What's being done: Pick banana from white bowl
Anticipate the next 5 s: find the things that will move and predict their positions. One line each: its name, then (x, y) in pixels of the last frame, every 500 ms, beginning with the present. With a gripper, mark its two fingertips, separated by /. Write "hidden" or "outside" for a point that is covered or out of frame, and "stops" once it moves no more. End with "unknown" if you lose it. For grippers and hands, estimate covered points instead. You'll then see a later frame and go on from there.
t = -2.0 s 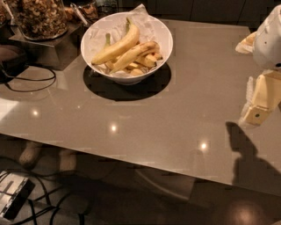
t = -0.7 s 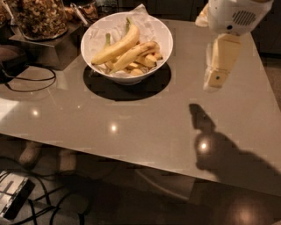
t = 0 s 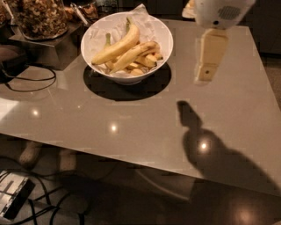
robot gripper: (200, 83)/(184, 15) (176, 74)/(154, 6) (169, 71)/(146, 4) (161, 65)/(140, 5) (150, 57)/(133, 8) (142, 53)/(126, 11) (131, 49)/(119, 17) (131, 54)/(120, 25) (132, 59)/(121, 35) (133, 62)/(122, 40) (133, 64)/(123, 44)

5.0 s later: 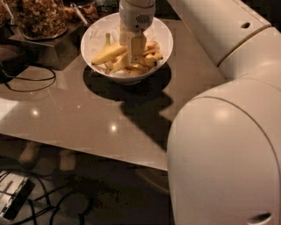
yellow banana: (134, 54) (134, 54) (134, 54) (134, 54) (134, 54) (134, 54) (134, 53) (134, 49) (133, 47) (127, 45) (115, 39)
robot gripper: (133, 64)/(123, 44) (132, 66)/(122, 47) (132, 67)/(122, 50) (135, 70)/(125, 51) (136, 67)/(128, 51) (136, 63)/(130, 51) (136, 62)/(130, 50) (137, 59)/(131, 46) (137, 56)/(131, 43) (133, 54)/(126, 41) (121, 49)/(115, 35)

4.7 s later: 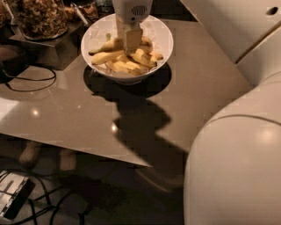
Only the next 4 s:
yellow banana: (123, 44) (112, 37) (99, 37) (87, 41) (75, 48) (70, 49) (56, 50) (42, 54) (42, 60)
robot gripper: (129, 54)/(122, 40) (118, 47)/(111, 33) (107, 48)/(100, 33) (96, 52)/(89, 37) (86, 59)/(79, 43) (82, 60)/(74, 43) (67, 62)/(59, 45) (54, 67)/(46, 48) (54, 73)/(46, 54)

